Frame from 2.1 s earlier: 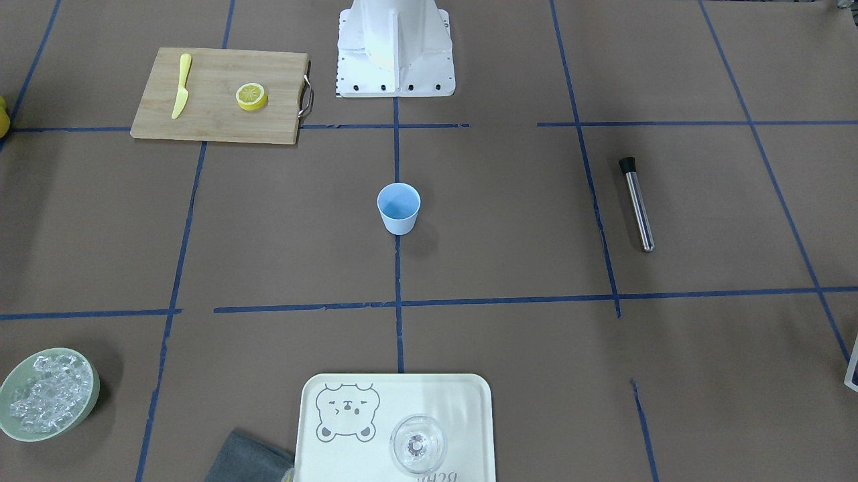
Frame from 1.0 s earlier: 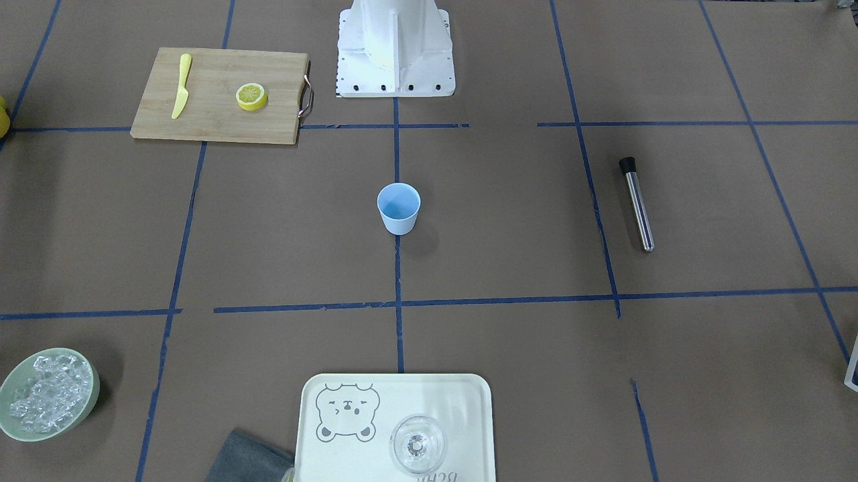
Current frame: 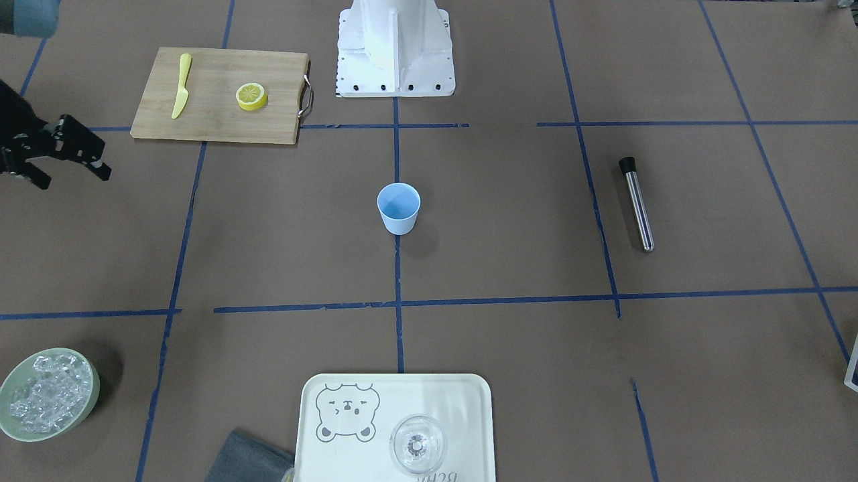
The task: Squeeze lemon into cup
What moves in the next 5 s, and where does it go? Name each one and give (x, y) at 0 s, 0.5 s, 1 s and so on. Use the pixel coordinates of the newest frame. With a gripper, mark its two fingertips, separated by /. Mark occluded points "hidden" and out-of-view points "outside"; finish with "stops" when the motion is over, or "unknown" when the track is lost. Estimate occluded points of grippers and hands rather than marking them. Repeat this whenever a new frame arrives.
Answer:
robot's right gripper: (113, 182)/(57, 191) (205, 124)/(155, 127) (259, 94)/(213, 95) (274, 96)/(231, 98) (272, 108)/(231, 110) (274, 104)/(234, 107) (275, 101)/(235, 103) (269, 103)/(238, 105) (257, 102)/(237, 103) stops

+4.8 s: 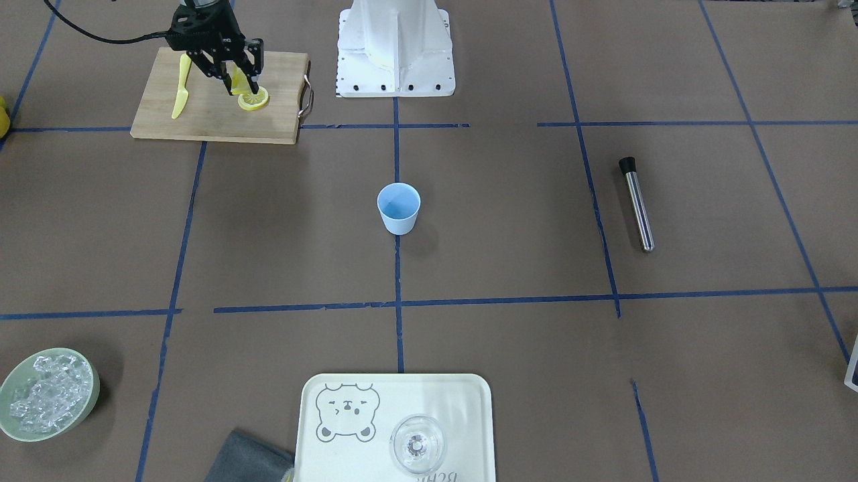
yellow lemon slice: (240, 82) (294, 117) (349, 152) (390, 174) (401, 187) (400, 199) (400, 210) stops
robot's left gripper: outside outside outside outside outside outside outside outside outside (820, 213)/(767, 205) (732, 208)/(684, 202)
robot's right gripper: (256, 97)/(236, 99) (283, 118)/(262, 118) (365, 169)/(342, 167) (407, 193)/(383, 191) (425, 207)/(401, 205) (417, 212)/(392, 210) (419, 209)/(386, 206) (423, 208)/(374, 203) (364, 212)/(310, 210) (224, 222)/(162, 229) (111, 227)/(43, 237)

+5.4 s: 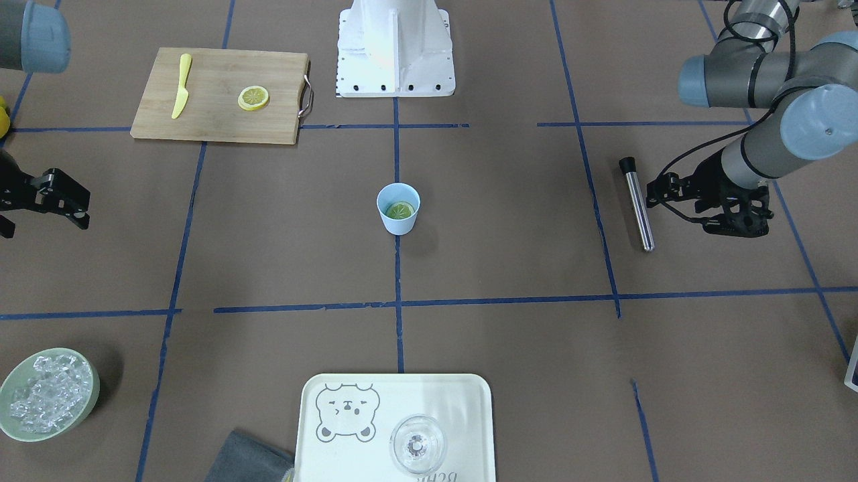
steel muddler with black tip: (637, 204) (637, 204) (637, 204) (637, 204) (637, 204) (639, 204) (645, 206) (665, 219) (633, 228) (593, 235) (544, 238)
robot's left gripper: (695, 208)/(650, 203) (682, 215)/(638, 212) (669, 218)/(627, 214) (667, 219)/(626, 216) (664, 221)/(628, 218) (660, 222)/(630, 220) (650, 222)/(637, 221) (672, 233)/(658, 232) (706, 266)/(686, 264) (658, 265)/(635, 257) (564, 245)/(542, 236)
robot's right gripper: (89, 231)/(21, 240) (78, 230)/(10, 238) (74, 230)/(6, 237) (75, 229)/(7, 236) (74, 229)/(7, 236) (73, 228)/(6, 235) (71, 227)/(4, 234) (72, 224)/(4, 232) (75, 219)/(8, 228) (72, 217)/(6, 225) (15, 214)/outside

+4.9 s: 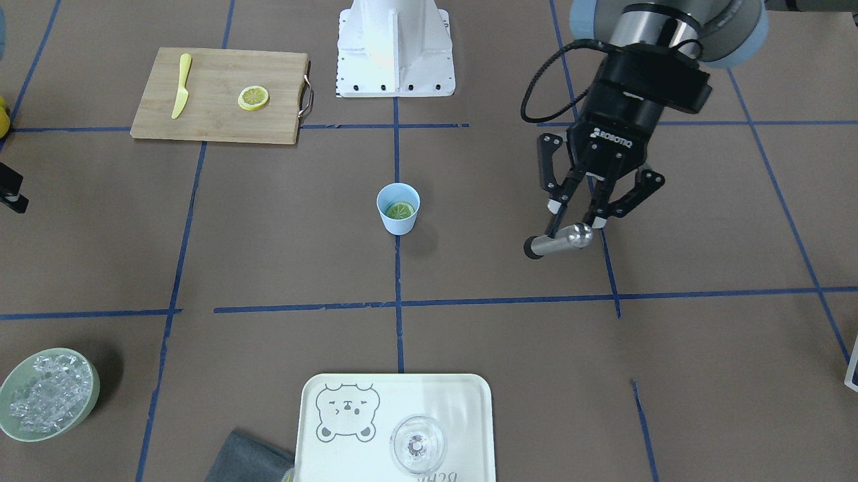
steel muddler with black tip: (558, 242) (481, 206) (422, 172) (413, 175) (405, 178) (398, 181) (395, 178) (393, 167) (392, 157) (436, 164) (502, 176)
robot's left gripper: (577, 249)/(554, 240) (503, 206)/(482, 197) (435, 168)/(417, 160) (413, 174)/(397, 166) (411, 180)/(395, 173) (405, 175)/(390, 168) (404, 180)/(389, 173) (404, 182)/(390, 175) (398, 156)/(383, 148) (417, 151)/(402, 140) (509, 181)/(496, 167)
robot's right gripper: (24, 215)/outside outside outside stops

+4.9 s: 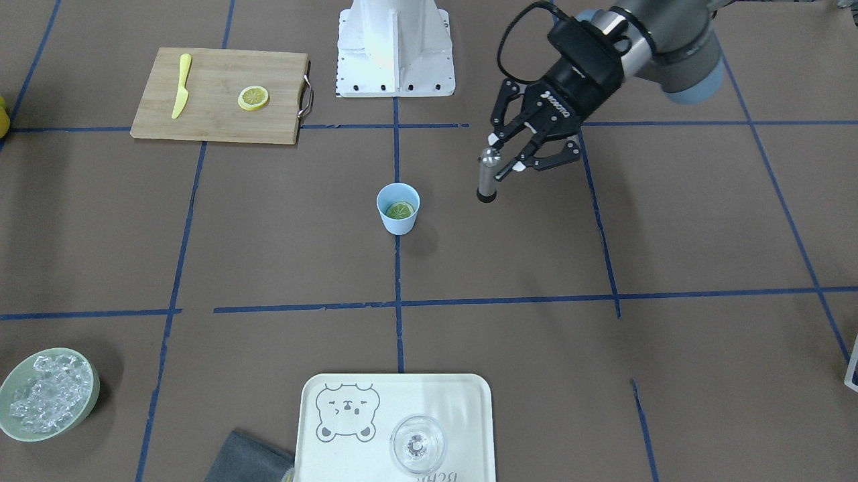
steel muddler with black tip: (488, 175) (606, 178) (714, 181) (706, 189) (698, 197) (689, 202) (679, 206) (669, 211) stops
robot's left gripper: (491, 180)/(478, 166) (655, 200)/(641, 189) (734, 195)/(718, 190) (722, 200)/(707, 199) (712, 214)/(698, 215) (703, 220)/(689, 221) (687, 219)/(673, 220) (698, 219)/(665, 220) (727, 222)/(678, 223) outside/(811, 224) outside

